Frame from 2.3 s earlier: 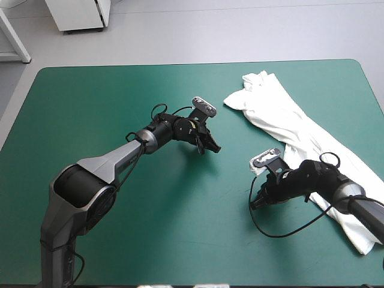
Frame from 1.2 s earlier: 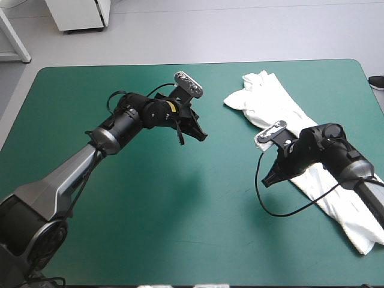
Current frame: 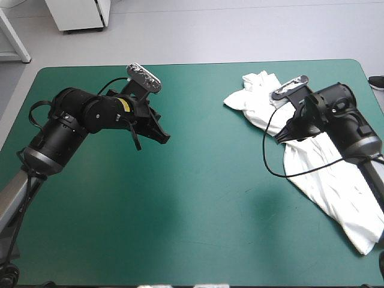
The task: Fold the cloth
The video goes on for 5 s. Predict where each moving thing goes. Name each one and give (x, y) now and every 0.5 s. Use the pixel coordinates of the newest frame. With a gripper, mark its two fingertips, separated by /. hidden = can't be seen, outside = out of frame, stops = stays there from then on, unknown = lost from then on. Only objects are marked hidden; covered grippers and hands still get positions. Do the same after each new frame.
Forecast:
white T-shirt: (314, 158) (314, 158) (314, 158) (296, 161) (278, 163) (261, 167) (243, 177) (226, 186) (220, 190) stops
left gripper: (150, 131)/(160, 116) (150, 133)/(159, 118) (149, 134)/(158, 120) (127, 126)/(134, 111) (105, 117)/(110, 102) (88, 112)/(91, 96) (85, 116)/(88, 101) (82, 121)/(85, 106) (95, 129)/(99, 115) (117, 140)/(124, 126) (140, 150)/(148, 137)
right gripper: (299, 140)/(287, 124) (297, 140)/(289, 130) (295, 141)/(290, 136) (271, 147)/(267, 143) (247, 154)/(245, 151) (228, 161)/(225, 157) (221, 169)/(213, 161) (214, 177)/(202, 166) (229, 184)/(215, 170) (258, 190)/(244, 174) (286, 196)/(272, 178)

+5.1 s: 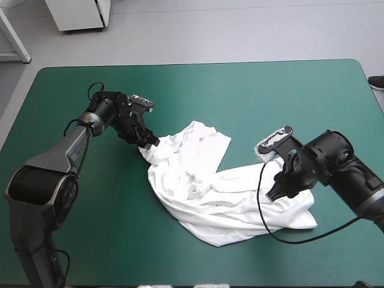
white T-shirt: (220, 190) (220, 190) (220, 190) (220, 190) (220, 190) (212, 165) (197, 129) (185, 140) (181, 190) (186, 179) (194, 173)
left gripper: (143, 152)/(152, 139) (147, 150)/(150, 147) (148, 150)/(149, 148) (148, 150)/(149, 148) (148, 150)/(149, 148) (122, 112)/(124, 109) (57, 53)/(58, 48) (2, 20)/(3, 15) (44, 81)/(46, 76) (97, 78)/(98, 74) (129, 88)/(130, 85)
right gripper: (290, 197)/(277, 178) (308, 227)/(293, 208) (309, 237)/(295, 219) (304, 232)/(292, 216) (299, 228)/(293, 221) (300, 165)/(297, 161) (328, 84)/(327, 79) (371, 74)/(371, 67) (344, 119)/(344, 114) (302, 129)/(301, 125) (286, 119)/(285, 116)

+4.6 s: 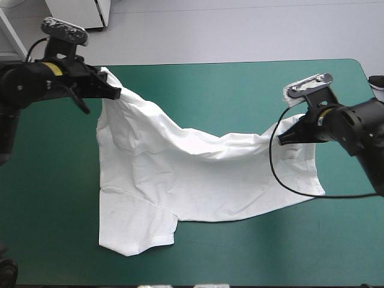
white T-shirt: (187, 176) (195, 172) stops
left gripper: (106, 77)/(107, 74) (133, 90)/(134, 87) (140, 96)/(142, 93) (138, 100)/(142, 91) (127, 111)/(134, 93) (118, 140)/(126, 122) (109, 168)/(117, 151) (109, 179)/(115, 166) (111, 183)/(115, 174) (114, 186)/(116, 183) (114, 187)/(116, 184)
right gripper: (298, 129)/(296, 125) (284, 118)/(283, 115) (279, 121)/(277, 117) (286, 119)/(281, 110) (303, 121)/(297, 102) (309, 154)/(302, 134) (315, 188)/(307, 166) (314, 198)/(307, 177) (312, 198)/(306, 180) (310, 199)/(304, 182) (308, 198)/(306, 195)

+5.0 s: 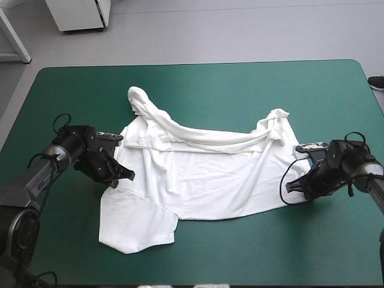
white T-shirt: (196, 174) (194, 158) (192, 160) (189, 162) (194, 157) (200, 151) (204, 150) (206, 157) (207, 161) stops
left gripper: (114, 187)/(116, 184) (104, 152)/(106, 149) outside outside outside outside (120, 50)/(122, 45) (130, 81)/(135, 73) (132, 113)/(137, 102) (114, 149)/(121, 135) (101, 169)/(107, 154)
right gripper: (308, 198)/(306, 195) (314, 160)/(312, 157) (343, 117)/(343, 113) (372, 74)/(373, 68) (342, 75)/(342, 70) (312, 76)/(311, 72) (293, 84)/(291, 80) (293, 103)/(290, 97) (297, 123)/(292, 112) (308, 144)/(302, 126) (304, 162)/(295, 141)

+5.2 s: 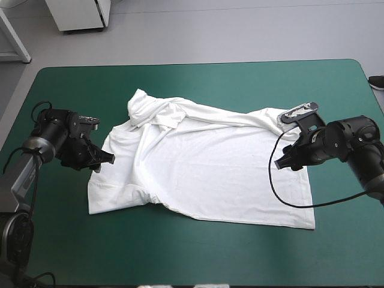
white T-shirt: (207, 161) (207, 161) (205, 160) (179, 155) (157, 151) (152, 150) stops
left gripper: (97, 172)/(102, 157) (105, 179)/(89, 178) (98, 176)/(93, 174) (60, 145)/(58, 144) (39, 123)/(37, 122) (43, 118)/(34, 117) (69, 122)/(67, 110) (123, 178)/(131, 159) (173, 230)/(183, 215) (190, 240)/(202, 231) (190, 239)/(199, 234)
right gripper: (295, 170)/(285, 149) (296, 170)/(286, 149) (297, 170)/(286, 149) (290, 172)/(279, 151) (281, 176)/(269, 156) (276, 179)/(263, 160) (275, 179)/(262, 159) (277, 179)/(264, 159) (281, 178)/(268, 159) (283, 176)/(270, 156) (281, 172)/(268, 154)

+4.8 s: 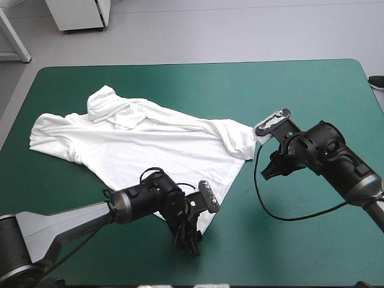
white T-shirt: (152, 150) (152, 150) (152, 153) (151, 155) (151, 155) (153, 151) (160, 137) (184, 110) (206, 109) (214, 125) (208, 64)
left gripper: (190, 242)/(201, 235) (191, 234)/(197, 231) (189, 237)/(192, 235) (187, 242)/(190, 241) (186, 242)/(189, 240) (177, 222)/(179, 219) (141, 143)/(144, 139) (79, 60)/(82, 54) (12, 9)/(14, 5) (34, 1)/(35, 0) (95, 0)/(97, 0)
right gripper: (284, 175)/(271, 155) (277, 169)/(264, 152) (267, 153)/(257, 137) (254, 144)/(248, 130) (252, 147)/(247, 140) (256, 141)/(253, 139) (280, 109)/(278, 105) (329, 57)/(327, 52) (382, 5)/(379, 0) outside (287, 0)/(286, 0)

